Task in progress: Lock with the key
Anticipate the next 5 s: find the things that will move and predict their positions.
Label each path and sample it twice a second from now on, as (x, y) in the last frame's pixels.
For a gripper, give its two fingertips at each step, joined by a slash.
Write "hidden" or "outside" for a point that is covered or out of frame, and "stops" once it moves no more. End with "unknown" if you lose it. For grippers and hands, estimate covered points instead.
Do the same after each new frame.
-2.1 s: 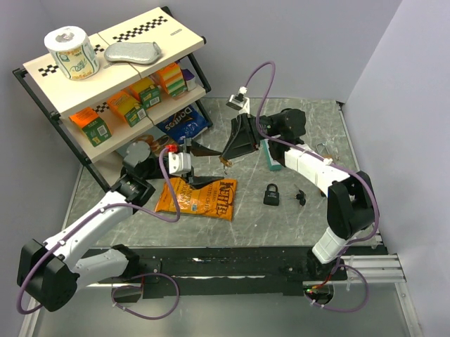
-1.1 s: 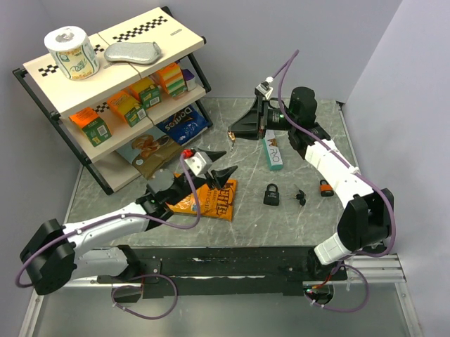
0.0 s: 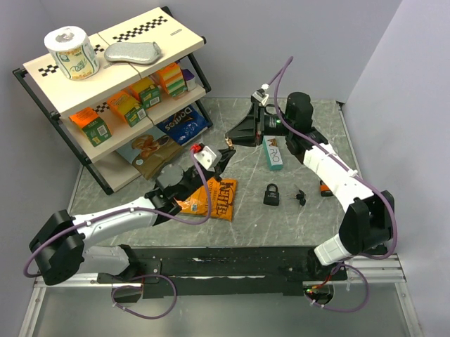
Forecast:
small brass padlock: (229, 144) (219, 153) (224, 161) (235, 174) (230, 190) (228, 194) (229, 195) (233, 174) (236, 155) (233, 155) (231, 157)
small silver key: (227, 140) (216, 150) (223, 158) (239, 172) (237, 188) (236, 191) (237, 191) hidden hidden hidden hidden
robot's left gripper: (235, 149)/(235, 149) (225, 158)/(225, 158) (214, 155)/(214, 155) (228, 185)/(228, 185) (221, 202)/(221, 202) (220, 205)/(220, 205) (222, 205)/(222, 205) (222, 188)/(219, 204) (197, 143)/(208, 167) (212, 143)/(221, 162) (223, 153)/(225, 159)
robot's right gripper: (225, 136)/(226, 140) (253, 118)/(259, 119) (245, 153)/(251, 152) (249, 166)/(256, 153) (251, 199)/(249, 175) (241, 205)/(238, 181) (233, 207)/(230, 192) (230, 197)/(230, 195) (237, 161)/(238, 160) (235, 161)/(235, 160) (230, 165)/(231, 163)

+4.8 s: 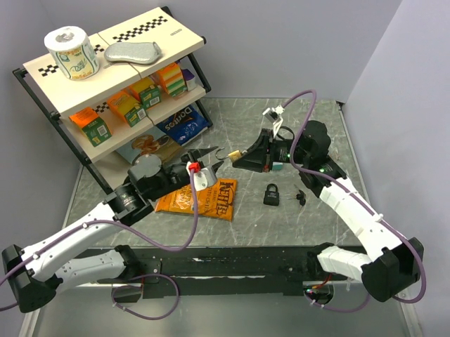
small brass padlock: (231, 155) (231, 159) (232, 163) (227, 170) (229, 176) (229, 176) (227, 175) (227, 174) (227, 175) (232, 178) (232, 178)
small silver key: hidden hidden (243, 158) (238, 167) (241, 174) (241, 175) hidden hidden hidden hidden (243, 175)
robot's left gripper: (218, 147)/(223, 160) (225, 159)/(226, 160) (225, 163)/(225, 163) (221, 174)/(221, 174) (224, 180)/(224, 180) (224, 180)/(224, 180) (224, 179)/(224, 179) (225, 176)/(225, 176) (227, 178)/(227, 179) stops
robot's right gripper: (232, 163)/(232, 162) (231, 165)/(231, 163) (232, 171)/(234, 161) (246, 175)/(247, 156) (241, 189)/(239, 172) (237, 181)/(236, 177) (234, 179)/(233, 177) (231, 179)/(231, 177) (230, 181)/(230, 179) (230, 187)/(228, 174) (234, 188)/(234, 173)

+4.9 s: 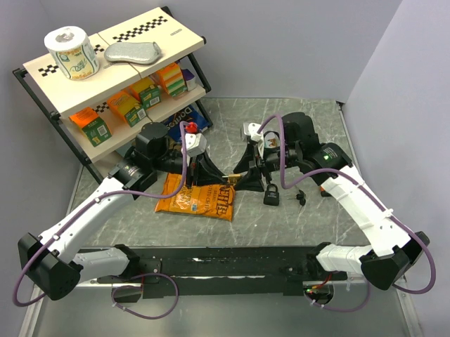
small silver key: (243, 175) (243, 173) hidden hidden hidden hidden (245, 182) (245, 182) (246, 180) (262, 170) (298, 159)
robot's left gripper: (227, 181)/(227, 181) (228, 180)/(228, 180) (227, 175)/(227, 184) (225, 180)/(225, 181) (230, 182)/(230, 182) (236, 186)/(236, 186) (229, 186)/(229, 186) (228, 188)/(228, 188) (229, 187)/(229, 187) (222, 182)/(222, 182) (222, 184)/(222, 184)
robot's right gripper: (233, 187)/(233, 172) (234, 184)/(234, 171) (234, 177)/(234, 175) (234, 177)/(234, 175) (233, 179)/(233, 176) (235, 182)/(235, 180) (243, 181)/(243, 165) (245, 184)/(245, 175) (245, 180)/(245, 180) (263, 167)/(263, 167) (304, 153)/(304, 153)

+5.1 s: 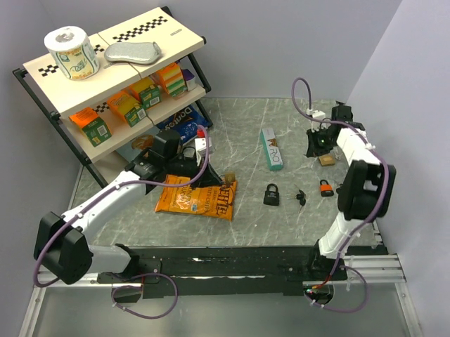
small brass padlock: (228, 178) (228, 175) (230, 173) (233, 168) hidden hidden hidden (250, 161) hidden hidden hidden
robot's left gripper: (222, 183)/(222, 183) (222, 181)/(222, 181) (223, 179)/(223, 179) (228, 178)/(228, 178) (226, 183)/(226, 183) (226, 184)/(226, 184) (226, 184)/(226, 184) (203, 158)/(212, 162) (177, 130)/(191, 132) stops
robot's right gripper: (307, 155)/(307, 155) (305, 160)/(305, 160) (299, 156)/(310, 151) (253, 178)/(258, 151) (237, 191)/(236, 169) (233, 187)/(231, 167) (231, 182)/(230, 171) (258, 164)/(262, 155) (293, 164)/(301, 162) (290, 162)/(298, 162) (286, 162)/(301, 162)

